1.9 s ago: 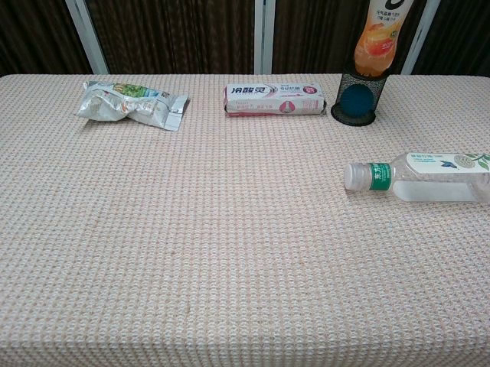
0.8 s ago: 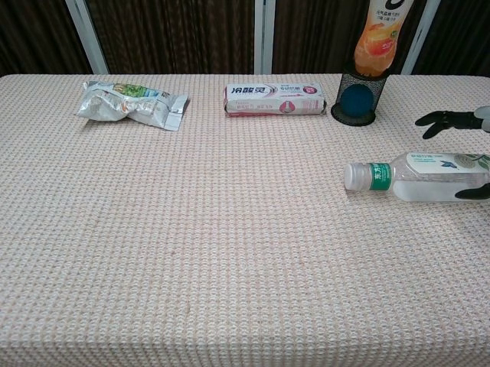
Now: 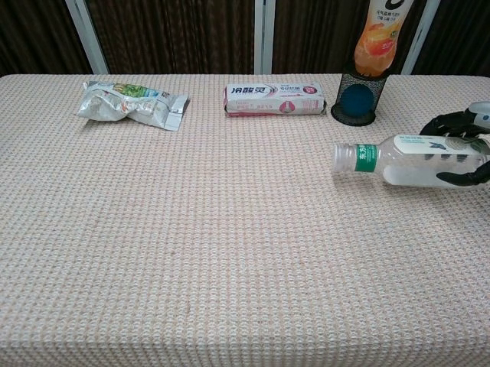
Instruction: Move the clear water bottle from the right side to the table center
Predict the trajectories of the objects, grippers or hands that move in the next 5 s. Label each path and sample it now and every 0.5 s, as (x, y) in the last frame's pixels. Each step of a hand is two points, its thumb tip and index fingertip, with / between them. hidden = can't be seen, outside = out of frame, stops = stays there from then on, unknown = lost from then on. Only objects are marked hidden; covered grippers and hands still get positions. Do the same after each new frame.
clear water bottle with green label: (419, 161) (286, 106) (222, 94) (194, 98) (193, 109) (190, 116) (195, 108) (193, 110) (195, 106) (193, 108) (191, 112)
white bottle cap: (340, 158) (201, 81) (134, 54) (107, 54) (108, 70) (105, 79) (110, 67) (108, 67) (110, 60) (106, 63) (105, 68)
left robot hand: outside outside (51, 83)/(57, 0) (71, 85)/(76, 0) (93, 87)/(97, 0) (101, 75)/(103, 0) (101, 79)/(103, 0) (100, 74)/(100, 0) (94, 74)/(96, 0) (93, 72)/(93, 0) (93, 66)/(92, 0)
right robot hand: (436, 175)/(418, 140) (313, 126)/(290, 93) (254, 118)/(235, 85) (227, 122)/(211, 91) (226, 132)/(210, 101) (223, 138)/(207, 108) (227, 131)/(211, 101) (225, 135)/(209, 105) (228, 131)/(211, 101) (227, 133)/(210, 103) (224, 137)/(207, 106)

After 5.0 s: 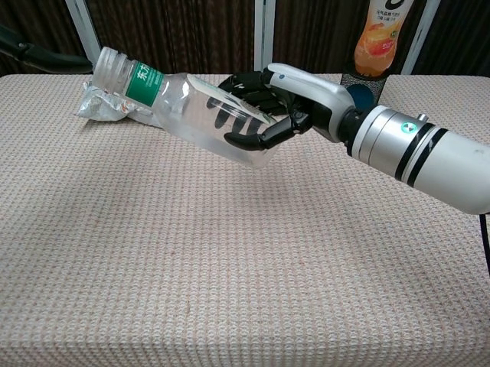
clear water bottle with green label: (191, 112) (191, 105) (191, 105) (195, 103) (200, 102) (200, 103) (199, 104) (198, 105) (197, 106) (202, 107) (244, 120)
white bottle cap: (105, 68) (103, 56) (103, 56) (106, 55) (111, 54) (112, 55) (111, 56) (107, 55) (102, 53) (95, 48) (86, 76)
left robot hand: (93, 66)/(92, 0) (91, 69)/(92, 0) (88, 69)/(93, 0) (87, 80)/(103, 10) (90, 85)/(117, 27) (95, 76)/(123, 34) (96, 73)/(123, 38) (97, 74)/(124, 41) (100, 74)/(124, 43) (94, 70)/(114, 36) (84, 94)/(105, 61)
right robot hand: (224, 137)/(207, 106) (225, 131)/(208, 102) (226, 131)/(209, 102) (230, 130)/(212, 100) (233, 128)/(216, 99) (233, 129)/(215, 100) (232, 130)/(215, 100) (231, 130)/(213, 100) (231, 131)/(212, 102) (236, 133)/(218, 102) (273, 139)/(253, 108)

